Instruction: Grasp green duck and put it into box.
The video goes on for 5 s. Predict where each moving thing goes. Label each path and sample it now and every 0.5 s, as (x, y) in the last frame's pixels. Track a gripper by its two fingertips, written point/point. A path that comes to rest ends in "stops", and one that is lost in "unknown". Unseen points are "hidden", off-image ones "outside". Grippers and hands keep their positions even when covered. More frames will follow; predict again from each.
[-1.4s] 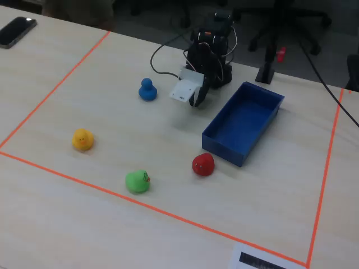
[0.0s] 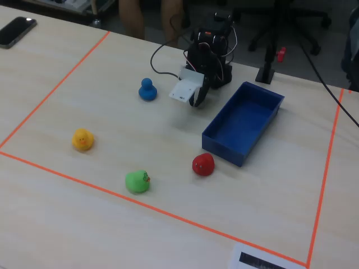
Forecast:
black gripper: (192, 106)/(195, 106) (182, 104)/(187, 105) (163, 96)/(176, 101) (136, 87)/(163, 98) (137, 108)/(165, 119) (138, 129)/(166, 140) (133, 139)/(161, 151) (128, 148)/(156, 159) (125, 157)/(154, 168) (127, 167)/(155, 178) (128, 175)/(155, 185)

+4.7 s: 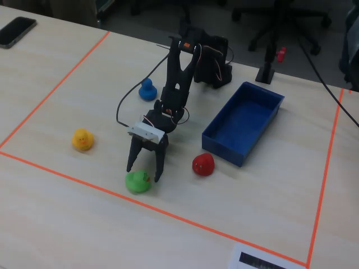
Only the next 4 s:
green rubber duck: (138, 182) (138, 182) (136, 180) (180, 148) (225, 115) (240, 114) (242, 118) stops
black gripper: (128, 171)/(156, 182) (128, 177)/(154, 187) (131, 177)/(140, 182) (175, 146)/(184, 150) (218, 115)/(227, 118) (221, 108)/(242, 108) (204, 100)/(212, 99) (199, 103)/(203, 103) (198, 108)/(201, 109)

